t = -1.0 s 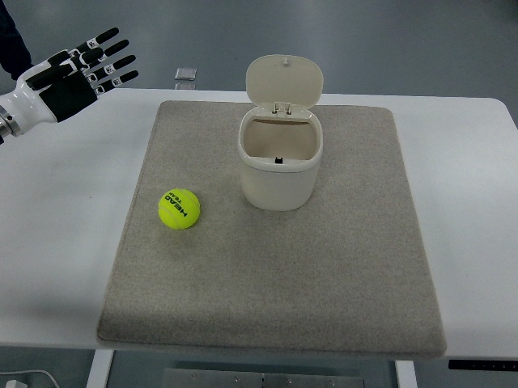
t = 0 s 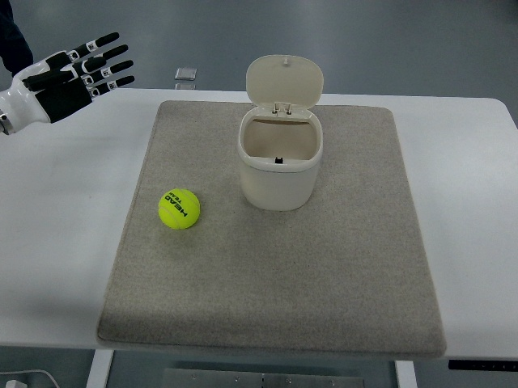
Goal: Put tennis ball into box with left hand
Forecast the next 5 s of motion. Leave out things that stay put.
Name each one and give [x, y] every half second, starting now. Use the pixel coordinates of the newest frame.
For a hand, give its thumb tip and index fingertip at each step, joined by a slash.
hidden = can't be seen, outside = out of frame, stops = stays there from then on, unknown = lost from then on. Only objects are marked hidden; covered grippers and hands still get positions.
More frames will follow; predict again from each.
yellow tennis ball: [179, 209] [179, 209] [179, 209] [179, 209] [179, 209] [179, 209] [179, 209] [175, 212] [172, 214] [180, 177] [206, 143]
white and black robot hand: [105, 61]/[118, 35] [121, 129]/[140, 73] [135, 192]/[175, 132] [135, 214]/[189, 161] [141, 225]/[198, 181] [149, 231]/[203, 194] [155, 233]/[205, 202] [162, 232]/[201, 209] [162, 233]/[198, 211] [169, 196]/[207, 173] [192, 160]/[236, 139]

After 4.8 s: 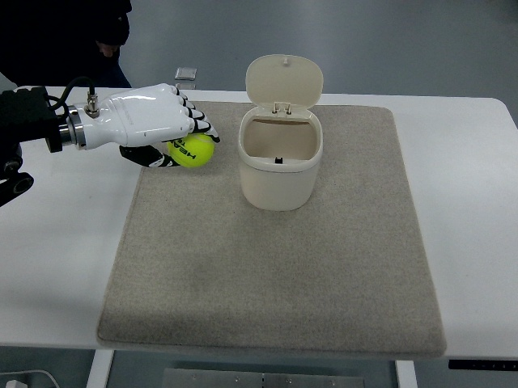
yellow tennis ball: [191, 146] [225, 140] [257, 133] [273, 130] [281, 148] [294, 161] stops
white and black robot hand: [180, 164]/[219, 141] [207, 155]/[256, 138] [238, 148]/[286, 129] [255, 145]/[302, 126] [256, 146]/[312, 122] [233, 142]/[298, 115] [184, 173]/[239, 121] [170, 152]/[192, 77] [130, 106]/[137, 54] [116, 84]/[124, 57] [102, 67]/[115, 47]

